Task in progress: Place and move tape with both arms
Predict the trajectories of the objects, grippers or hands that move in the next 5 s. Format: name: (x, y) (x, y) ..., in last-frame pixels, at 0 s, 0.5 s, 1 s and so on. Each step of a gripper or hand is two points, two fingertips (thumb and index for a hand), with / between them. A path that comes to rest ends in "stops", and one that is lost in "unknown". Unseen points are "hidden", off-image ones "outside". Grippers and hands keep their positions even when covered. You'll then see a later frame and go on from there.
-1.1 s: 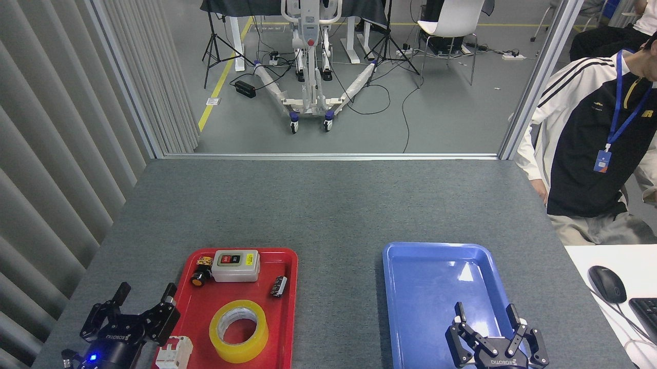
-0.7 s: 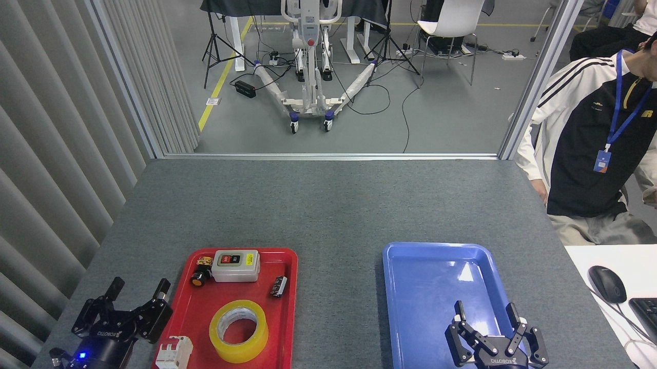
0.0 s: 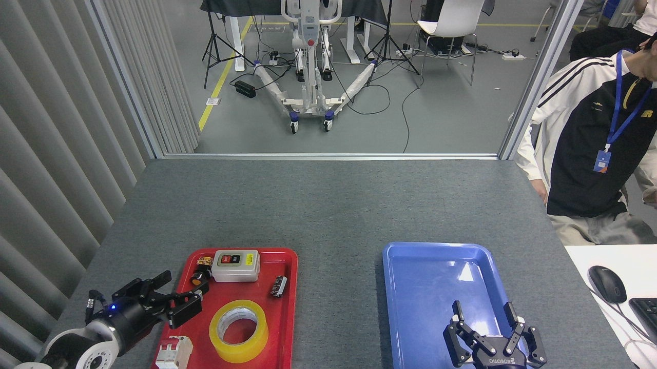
yellow tape roll: (238, 331) (238, 331) (238, 331) (238, 331) (237, 332) (260, 323) (329, 281) (359, 278) (373, 292) (386, 306) (388, 315)
robot's left gripper: (175, 273)/(208, 284) (196, 278)/(227, 292) (195, 304)/(225, 318) (208, 310)/(236, 323) (213, 320)/(226, 326) (248, 314)/(248, 314) (325, 268)/(325, 268) (357, 271)/(357, 271) (374, 290)/(374, 290) (382, 294)/(382, 294) (352, 277)/(364, 285)
robot's right gripper: (503, 303)/(456, 303) (502, 303)/(454, 303) (501, 303)/(454, 303) (501, 302)/(454, 303) (502, 303)/(454, 303) (499, 302)/(452, 304) (502, 296)/(453, 299) (456, 307)/(415, 331) (411, 315)/(377, 348) (370, 324)/(361, 333) (366, 333)/(366, 333)

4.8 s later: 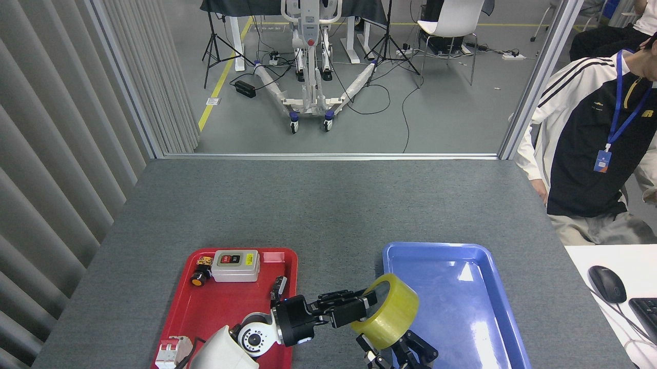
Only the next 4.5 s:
yellow tape roll: (385, 312) (396, 321) (443, 316) (457, 313) (469, 317) (460, 311) stops
human hand on the left: (546, 196)/(543, 204) (546, 196)/(543, 204) (546, 196)/(543, 204) (546, 196)/(543, 204) (546, 196)/(543, 204) (546, 196)/(543, 204) (546, 196)/(543, 204) (546, 196)/(543, 204) (546, 196)/(543, 204) (622, 124)/(627, 129)
robot's left gripper: (365, 289)/(377, 298) (287, 252)/(297, 253) (185, 241)/(216, 243) (190, 236)/(229, 230) (183, 253)/(230, 253) (187, 277)/(235, 281) (195, 277)/(242, 283) (195, 277)/(241, 282) (199, 276)/(244, 283) (193, 276)/(239, 284)
robot's right gripper: (365, 330)/(365, 330) (367, 339)/(367, 339) (421, 330)/(421, 330) (435, 321)/(435, 321) (469, 323)/(429, 328) (474, 317)/(433, 320) (488, 309)/(446, 310) (518, 295)/(470, 293) stops

